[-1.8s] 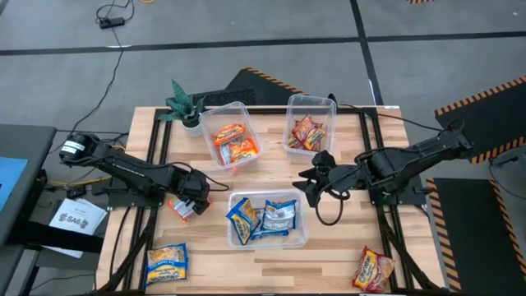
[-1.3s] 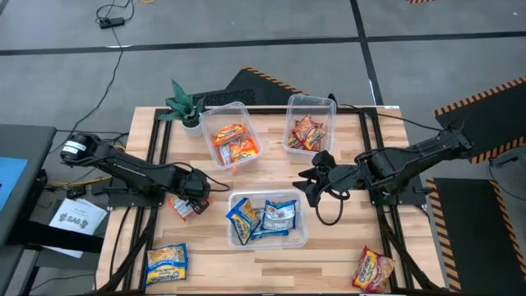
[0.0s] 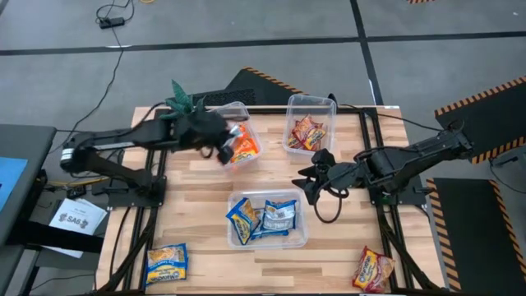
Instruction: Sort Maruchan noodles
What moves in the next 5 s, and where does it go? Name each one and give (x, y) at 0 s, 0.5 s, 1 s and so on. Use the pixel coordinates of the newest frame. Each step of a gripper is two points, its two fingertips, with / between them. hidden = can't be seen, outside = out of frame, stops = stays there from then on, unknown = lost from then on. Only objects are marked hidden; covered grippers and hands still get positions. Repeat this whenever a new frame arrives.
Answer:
dark red noodle packet: (374, 271) (374, 271) (374, 271) (374, 271) (374, 271) (373, 272) (363, 265) (353, 250) (347, 235) (345, 234) (343, 234)
robot's left gripper: (232, 134)/(232, 134) (233, 127)/(240, 135) (225, 138)/(228, 152) (218, 155)/(218, 168) (218, 155)/(219, 168) (218, 155)/(219, 168) (218, 155)/(219, 168) (218, 155)/(219, 168) (219, 157)/(219, 169) (218, 182)/(214, 194) (189, 226)/(189, 235)
robot's right gripper: (292, 182)/(298, 173) (292, 182)/(299, 173) (291, 181)/(296, 172) (304, 208)/(309, 201) (365, 268)/(378, 261) (365, 266)/(379, 262) (368, 262)/(369, 262) (355, 239)/(355, 239) (344, 230)/(344, 230) (341, 229)/(343, 227) (336, 225)/(344, 218)

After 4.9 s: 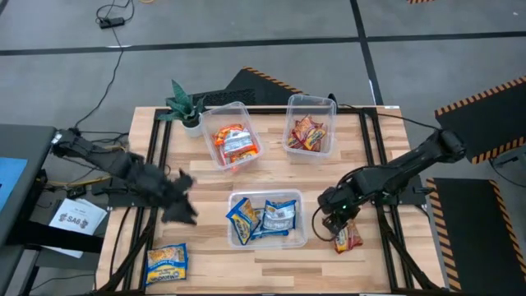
blue noodle packet: (166, 264) (166, 264) (166, 263) (164, 264) (171, 254) (201, 236) (250, 231) (274, 237) stops
robot's left gripper: (199, 215)/(198, 223) (177, 233)/(177, 248) (176, 241)/(174, 255) (171, 251)/(171, 252) (168, 258)/(168, 258) (189, 227)/(189, 227) (250, 227)/(250, 227) (261, 205)/(260, 211) (257, 182)/(256, 191) stops
robot's right gripper: (338, 228)/(344, 221) (333, 217)/(342, 210) (333, 217)/(342, 210) (333, 217)/(342, 210) (333, 217)/(342, 210) (333, 217)/(342, 210) (332, 217)/(341, 210) (347, 233)/(356, 227) (345, 251)/(357, 248) (344, 247)/(354, 244) (347, 243)/(348, 243)

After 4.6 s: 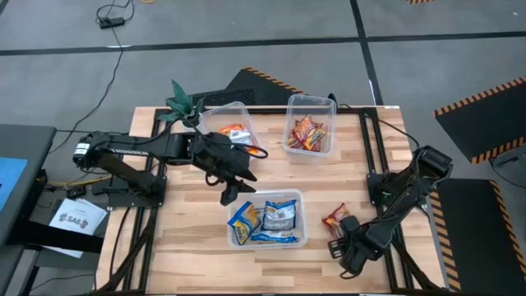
dark red noodle packet: (342, 224) (342, 231) (342, 236) (336, 216) (317, 150) (302, 135) (306, 138) (306, 135) stops
robot's left gripper: (257, 181)/(256, 191) (257, 181)/(256, 191) (256, 182)/(255, 191) (239, 170)/(238, 179) (225, 153)/(224, 163) (225, 155)/(223, 164) (225, 154)/(223, 164) (225, 154)/(223, 164) (221, 151)/(220, 161) (218, 144)/(218, 144) (209, 169)/(209, 169)
robot's right gripper: (344, 246)/(353, 243) (348, 243)/(348, 243) (350, 253)/(350, 253) (344, 227)/(344, 227) (319, 147)/(319, 147) (302, 139)/(302, 139) (294, 143)/(296, 143) (299, 128)/(302, 129) (312, 118)/(314, 117) (338, 140)/(338, 140) (330, 158)/(330, 157)

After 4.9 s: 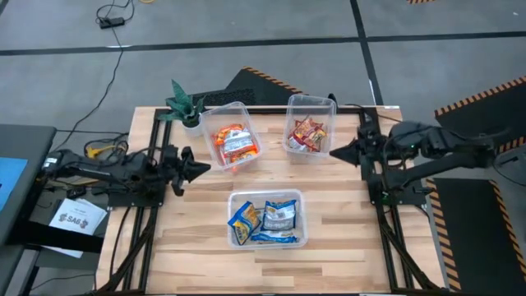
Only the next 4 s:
robot's left gripper: (211, 167)/(211, 167) (204, 172)/(204, 172) (203, 170)/(203, 170) (207, 176)/(207, 176) stops
robot's right gripper: (331, 153)/(331, 153) (332, 167)/(332, 167) (331, 175)/(331, 175) (335, 176)/(335, 176) (327, 181)/(327, 179) stops

